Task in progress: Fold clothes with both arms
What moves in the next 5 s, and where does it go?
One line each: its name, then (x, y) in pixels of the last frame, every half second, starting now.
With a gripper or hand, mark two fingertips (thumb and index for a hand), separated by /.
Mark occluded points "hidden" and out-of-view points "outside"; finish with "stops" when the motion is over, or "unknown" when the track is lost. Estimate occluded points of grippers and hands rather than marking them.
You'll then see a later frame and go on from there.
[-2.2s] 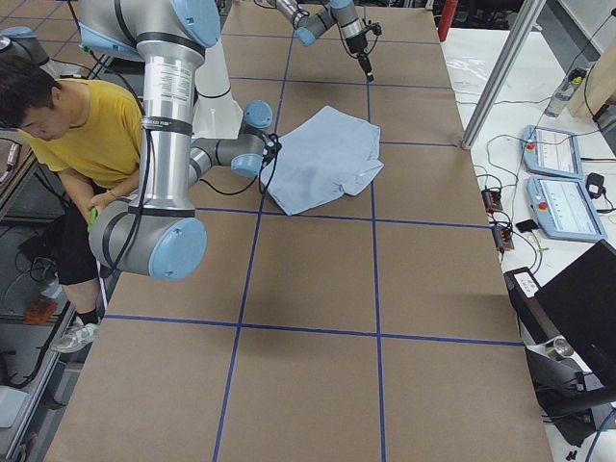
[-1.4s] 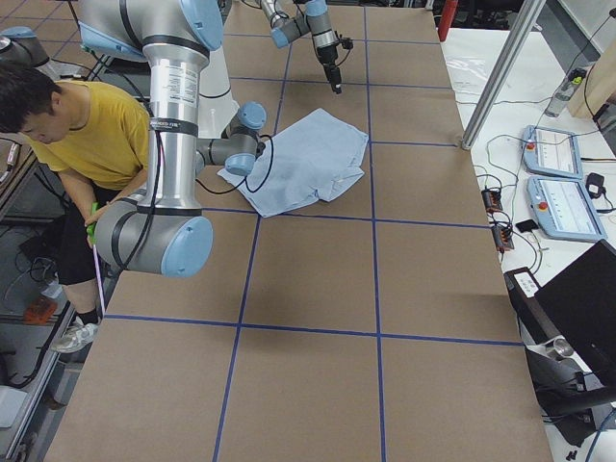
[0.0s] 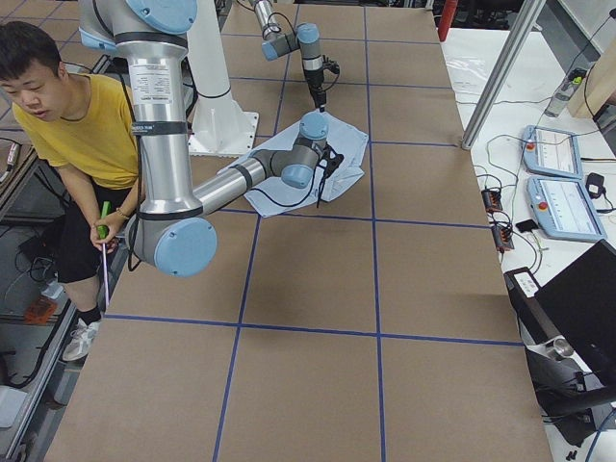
light blue shirt: (302, 162) (302, 162) (305, 159) (319, 149) (341, 137) (349, 133) stops
robot's left gripper: (319, 108)/(323, 113) (318, 109)/(322, 113) (323, 111)/(323, 111) (362, 102)/(362, 102) (407, 102)/(407, 102) (409, 97)/(411, 99) (401, 93)/(404, 95) stops
robot's right gripper: (318, 157)/(303, 176) (324, 161)/(309, 179) (330, 154)/(316, 173) (332, 152)/(318, 171) (332, 150)/(318, 169) (330, 140)/(317, 160) (313, 134)/(300, 151) (299, 130)/(285, 144) (293, 134)/(279, 147) (292, 139)/(280, 150) (289, 145)/(285, 148)

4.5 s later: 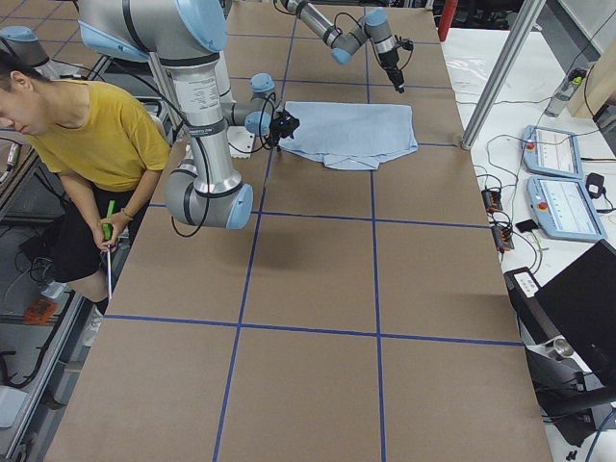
hand on the left: (106, 238)/(108, 249) (106, 238)/(108, 249) (106, 238)/(108, 249) (106, 238)/(108, 249) (106, 238)/(107, 249) (106, 238)/(107, 249) (100, 203)/(102, 210) (89, 138)/(93, 135) (81, 88)/(86, 77) stops
robot's left gripper: (399, 91)/(402, 94) (398, 91)/(402, 94) (396, 90)/(400, 92) (377, 90)/(381, 91) (339, 95)/(344, 95) (311, 100)/(316, 102) (299, 97)/(304, 101) (291, 99)/(296, 103) (288, 101)/(294, 105) stops
robot's right gripper: (292, 139)/(280, 150) (289, 144)/(284, 148) (288, 144)/(288, 144) stops

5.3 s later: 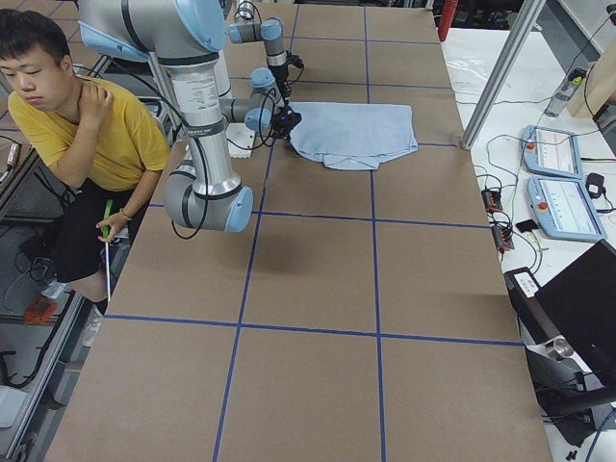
light blue shirt: (352, 133) (352, 132) (350, 132) (349, 132) (358, 133) (364, 133) (370, 134) (374, 134) (378, 134) stops
hand on the left: (81, 92)/(86, 82) (84, 92)/(90, 81) (85, 93)/(90, 82) (83, 95)/(89, 84) (83, 93)/(90, 82) (82, 93)/(90, 82) (81, 93)/(90, 82) (82, 93)/(91, 81) (83, 93)/(92, 80) (85, 100)/(94, 87) (73, 122)/(77, 113)
robot's left gripper: (287, 105)/(288, 106) (287, 103)/(287, 103) (283, 83)/(283, 83) (297, 71)/(297, 71) (333, 79)/(333, 79) (362, 88)/(362, 88) (383, 94)/(383, 94) (392, 94)/(392, 94) (396, 96)/(396, 96) (400, 99)/(400, 99) (402, 99)/(402, 99)
robot's right gripper: (289, 140)/(289, 140) (290, 139)/(290, 139) (287, 133)/(287, 133) (299, 123)/(299, 123) (339, 125)/(339, 125) (370, 128)/(370, 128) (387, 134)/(387, 134) (397, 139)/(397, 139) (399, 142)/(399, 142) (402, 145)/(402, 145) (404, 146)/(404, 146)

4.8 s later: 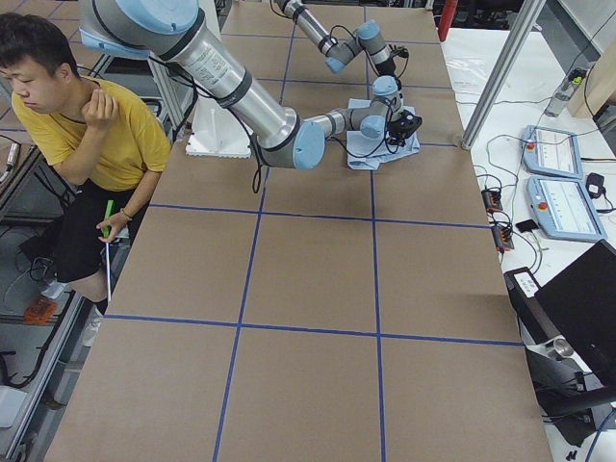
hand on the left: (86, 104)/(95, 90) (60, 140)/(59, 136) (41, 158)/(32, 160) (39, 131)/(31, 130) (38, 103)/(29, 99) outside outside outside outside outside outside
hand on the right: (97, 227)/(99, 239) (107, 220)/(103, 237) (114, 216)/(106, 236) (115, 216)/(106, 236) (116, 216)/(107, 236) outside outside outside outside outside outside
robot's left gripper: (401, 99)/(401, 99) (403, 99)/(403, 99) (404, 95)/(407, 97) (416, 71)/(418, 74) (414, 41)/(413, 45) (407, 9)/(404, 13) outside/(382, 0) outside outside stops
robot's right gripper: (403, 146)/(403, 146) (407, 144)/(404, 147) (419, 137)/(407, 152) (427, 159)/(417, 177) (434, 197)/(432, 217) (439, 238)/(441, 265) (405, 265)/(408, 297) (386, 254)/(390, 286) (374, 246)/(378, 277) (367, 228)/(371, 260) (364, 220)/(370, 250)

